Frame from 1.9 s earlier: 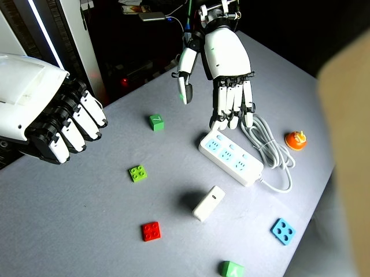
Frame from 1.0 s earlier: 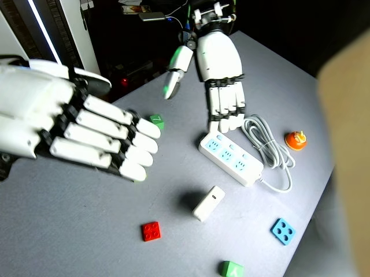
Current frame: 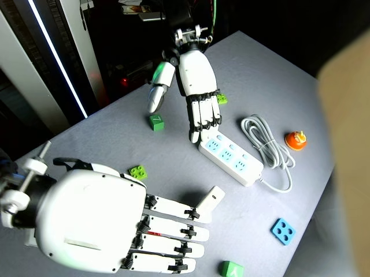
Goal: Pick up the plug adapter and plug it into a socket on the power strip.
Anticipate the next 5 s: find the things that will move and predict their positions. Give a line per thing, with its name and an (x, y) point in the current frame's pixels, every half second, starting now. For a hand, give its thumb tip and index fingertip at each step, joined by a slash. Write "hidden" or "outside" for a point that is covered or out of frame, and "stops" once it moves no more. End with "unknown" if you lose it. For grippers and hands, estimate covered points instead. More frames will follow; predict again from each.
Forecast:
white plug adapter: (209, 204) (209, 204) (209, 204) (209, 204) (209, 204) (209, 204) (209, 204) (209, 204) (206, 201) (205, 199) (213, 197)
left robot hand: (145, 186)/(210, 218) (170, 197)/(230, 230) (189, 188)/(243, 218) (200, 187)/(249, 218) (202, 187)/(248, 218) (202, 185)/(245, 216) (201, 185)/(243, 215) (201, 185)/(242, 214) (198, 192)/(223, 206) (197, 193)/(216, 203) (204, 191)/(224, 200)
right robot hand: (151, 112)/(194, 142) (163, 119)/(204, 144) (159, 123)/(200, 147) (158, 125)/(198, 148) (158, 124)/(198, 148) (158, 124)/(198, 149) (159, 124)/(200, 149) (160, 125)/(201, 149) (162, 125)/(203, 149) (162, 125)/(203, 149) (167, 126)/(206, 149)

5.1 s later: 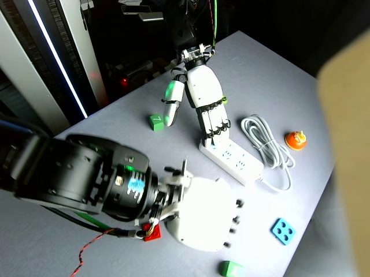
white plug adapter: (215, 197) (226, 179) hidden (229, 168) (240, 149) (251, 155) (250, 165) (247, 166) (241, 164) hidden hidden
left robot hand: (206, 190)/(227, 200) (219, 169)/(242, 172) (224, 161)/(248, 163) (223, 159)/(248, 162) (234, 140)/(258, 138) (244, 145)/(268, 143) (243, 154)/(267, 155) (240, 155)/(263, 157) (236, 154)/(258, 156) (244, 153)/(266, 159) (245, 153)/(266, 160)

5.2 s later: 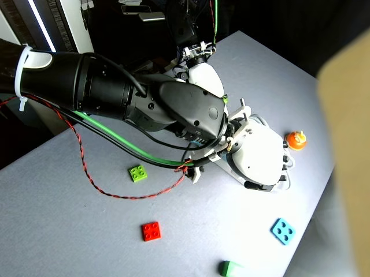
left robot hand: (243, 154)/(265, 160) (240, 156)/(261, 162) (240, 157)/(261, 163) (239, 156)/(260, 162) (238, 156)/(259, 162) (237, 156)/(258, 162) (235, 155)/(260, 161) (232, 153)/(265, 159) (225, 150)/(264, 160) (206, 144)/(252, 164) (188, 137)/(240, 168)
right robot hand: (171, 123)/(209, 147) (171, 123)/(209, 147) (171, 123)/(209, 147) (171, 123)/(209, 147) (171, 123)/(209, 147) (171, 123)/(209, 147) (171, 123)/(209, 147) (171, 123)/(209, 147) (172, 123)/(211, 147) (179, 123)/(219, 147) (185, 123)/(227, 148)

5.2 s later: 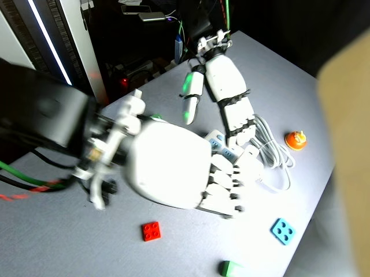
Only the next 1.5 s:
left robot hand: (180, 134)/(235, 170) (161, 132)/(210, 165) (153, 131)/(191, 156) (149, 129)/(171, 143)
right robot hand: (187, 123)/(231, 148) (198, 113)/(245, 142) (212, 107)/(238, 123) (220, 104)/(231, 101)

